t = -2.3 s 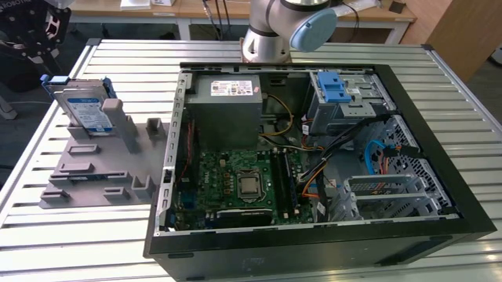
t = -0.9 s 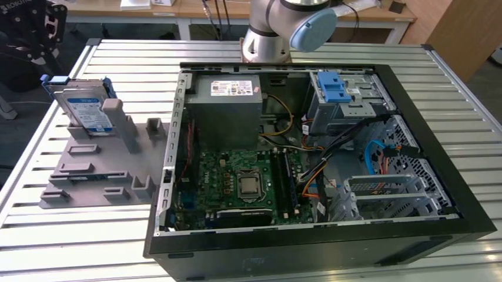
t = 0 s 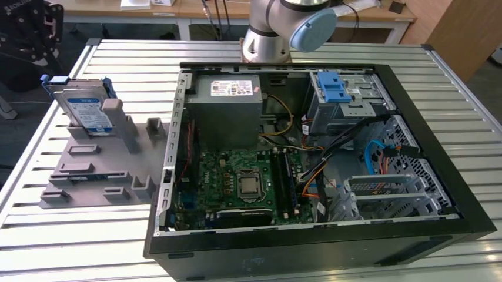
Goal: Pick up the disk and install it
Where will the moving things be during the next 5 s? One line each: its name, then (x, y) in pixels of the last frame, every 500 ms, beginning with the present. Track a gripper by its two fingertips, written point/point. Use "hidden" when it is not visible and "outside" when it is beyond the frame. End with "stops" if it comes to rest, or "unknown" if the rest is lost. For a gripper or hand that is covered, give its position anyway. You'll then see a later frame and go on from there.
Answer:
gripper: (57, 75)/(57, 75) (57, 76)/(56, 76) (55, 76)/(55, 76) (56, 76)/(56, 77) (57, 76)/(57, 77) (58, 75)/(55, 78) (61, 72)/(53, 82) (61, 69)/(49, 85) (60, 71)/(48, 86) (61, 71)/(51, 87) (62, 73)/(52, 88)

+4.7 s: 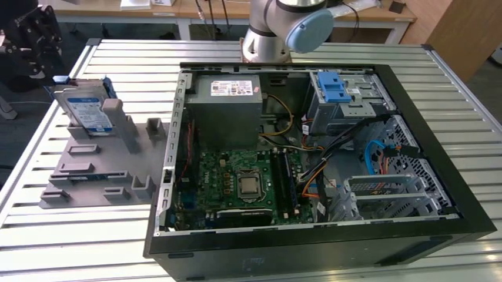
gripper: (62, 72)/(52, 87) (62, 73)/(52, 89) (63, 75)/(53, 90) (66, 77)/(54, 95) (68, 80)/(57, 98) (69, 82)/(58, 99) (70, 83)/(59, 101) (71, 86)/(61, 103) (72, 89)/(63, 104) stops

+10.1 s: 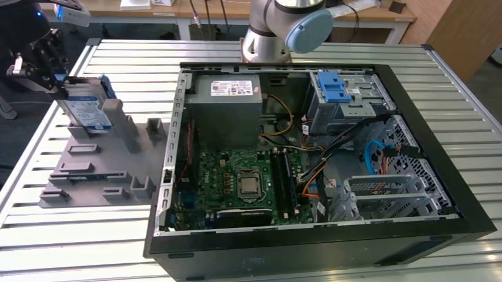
gripper: (69, 91)/(63, 100) (68, 89)/(62, 99) (67, 88)/(61, 97) (66, 87)/(60, 96) (65, 86)/(59, 95) (65, 85)/(59, 95) (65, 85)/(59, 94) (64, 84)/(58, 94) stops

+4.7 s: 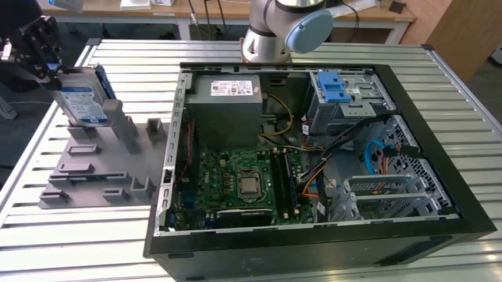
gripper: (62, 81)/(57, 91) (62, 81)/(56, 90) (62, 80)/(56, 89) (61, 79)/(55, 89) (61, 78)/(55, 88) (60, 77)/(54, 87) (60, 76)/(54, 86) (59, 75)/(53, 85) stops

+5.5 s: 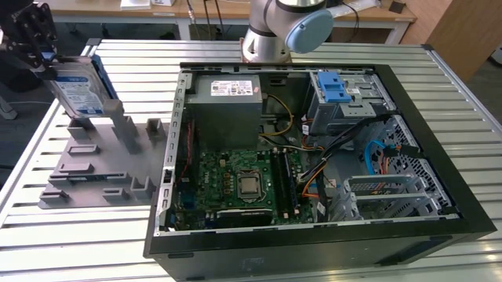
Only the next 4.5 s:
hard disk in blue caddy: (80, 85) (80, 84) (79, 83) (79, 82) (79, 81) (78, 80) (78, 79) stops
gripper: (58, 71)/(52, 81) (57, 69)/(51, 79) (57, 68)/(51, 78) (56, 67)/(50, 77) (56, 66)/(50, 76) (56, 65)/(50, 75) (55, 64)/(49, 74) (54, 62)/(49, 72) stops

